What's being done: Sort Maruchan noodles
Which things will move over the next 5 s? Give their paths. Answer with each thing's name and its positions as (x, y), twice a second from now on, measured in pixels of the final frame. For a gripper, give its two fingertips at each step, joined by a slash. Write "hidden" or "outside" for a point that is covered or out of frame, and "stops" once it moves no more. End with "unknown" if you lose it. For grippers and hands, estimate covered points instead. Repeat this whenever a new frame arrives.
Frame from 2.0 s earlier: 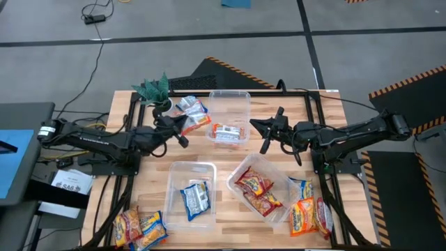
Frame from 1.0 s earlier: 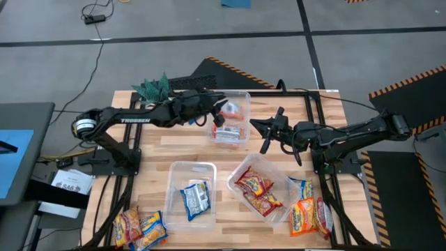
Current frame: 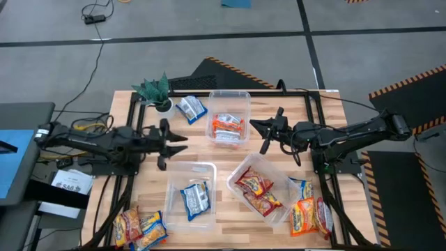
blue and white noodle packet: (192, 109) (192, 109) (192, 109) (192, 109) (192, 109) (192, 109) (192, 112) (192, 117) (190, 116) (190, 117) (188, 121)
robot's left gripper: (187, 138)/(187, 145) (184, 133)/(184, 139) (187, 118)/(190, 123) (195, 109)/(199, 112) (197, 106)/(197, 106) (194, 107)/(194, 107) (196, 113)/(196, 113) (190, 117)/(190, 117) (188, 120)/(188, 120) (191, 110)/(191, 110) (193, 115)/(193, 115)

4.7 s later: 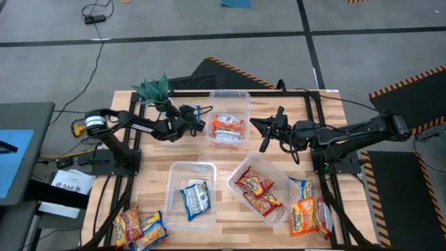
blue and white noodle packet: (190, 117) (188, 122) (179, 133) (172, 139) stops
clear plastic bin: (191, 196) (191, 196) (190, 201) (189, 205) stops
robot's left gripper: (193, 109)/(193, 109) (191, 123)/(191, 123) (178, 145)/(178, 145) (173, 142)/(173, 142) (169, 135)/(171, 138) (171, 133)/(176, 139) (169, 131)/(174, 138) (169, 132)/(175, 138) (172, 134)/(174, 136) (172, 132)/(172, 132) (170, 126)/(170, 126)

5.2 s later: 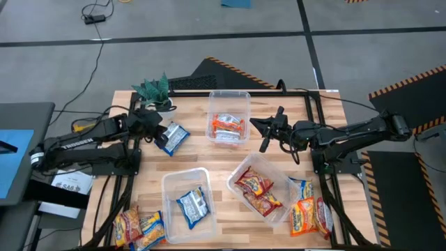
blue and white noodle packet: (173, 139) (173, 139) (174, 138) (176, 137) (178, 136) (177, 130) (180, 149) (186, 183) (190, 190) stops
robot's left gripper: (167, 129)/(167, 129) (164, 133)/(169, 138) (167, 133)/(174, 141) (167, 135)/(174, 143) (171, 138)/(172, 139) (173, 131)/(173, 131) (180, 135)/(180, 135) (183, 181)/(183, 181) (189, 180)/(186, 188) (187, 187)/(183, 194) (192, 185)/(192, 185)

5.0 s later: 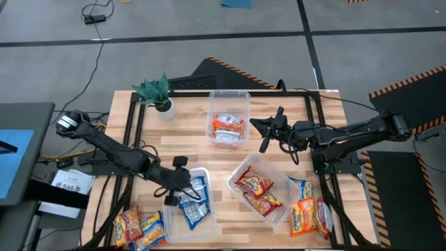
blue and white noodle packet: (193, 192) (192, 179) (192, 167) (192, 162) stops
clear plastic bin: (189, 205) (183, 192) (184, 178) (185, 172) stops
robot's left gripper: (192, 185)/(192, 185) (191, 164)/(191, 164) (191, 145)/(191, 145) (194, 148)/(194, 148) (187, 149)/(187, 149) (186, 146)/(186, 146) (185, 146)/(185, 146) (185, 144)/(185, 144) (185, 139)/(185, 139) stops
robot's right gripper: (250, 121)/(250, 120) (250, 121)/(250, 120) (250, 121)/(250, 120) (250, 120)/(251, 119) (250, 119)/(251, 118) (250, 118)/(251, 117) (256, 124)/(257, 122) (297, 162)/(301, 158) (308, 199)/(313, 193) (329, 210)/(337, 207) (320, 208)/(331, 204)

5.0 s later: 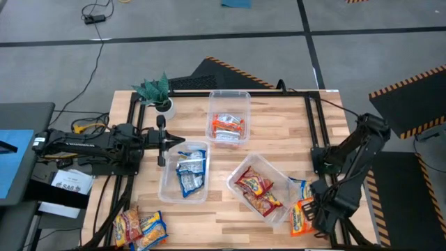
red noodle packet: hidden hidden (325, 225) (303, 206) (276, 189) (265, 184) (264, 182) (264, 182) (264, 182) (264, 182) (255, 178)
clear plastic bin: (263, 189) (263, 189) (263, 189) (263, 189) (263, 189) (263, 189) (263, 189) (263, 189) (263, 189) (263, 189) (254, 183)
robot's right gripper: (320, 208)/(331, 204) (317, 208)/(328, 204) (329, 212)/(329, 212) (312, 210)/(312, 210) (270, 187)/(270, 187) (271, 178)/(274, 173) (273, 162)/(277, 151) (301, 158)/(308, 151) (315, 188)/(320, 182) (309, 206)/(309, 206) (289, 197)/(289, 197)

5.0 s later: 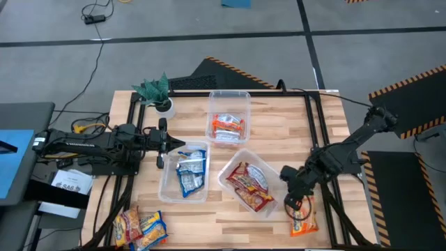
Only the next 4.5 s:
robot's right gripper: (289, 197)/(289, 197) (302, 194)/(303, 193) (312, 185)/(313, 184) (311, 183)/(312, 182) (310, 182)/(312, 180) (310, 180)/(312, 178) (302, 187)/(310, 178) (300, 188)/(306, 179) (303, 183)/(305, 179) (306, 180)/(306, 180)

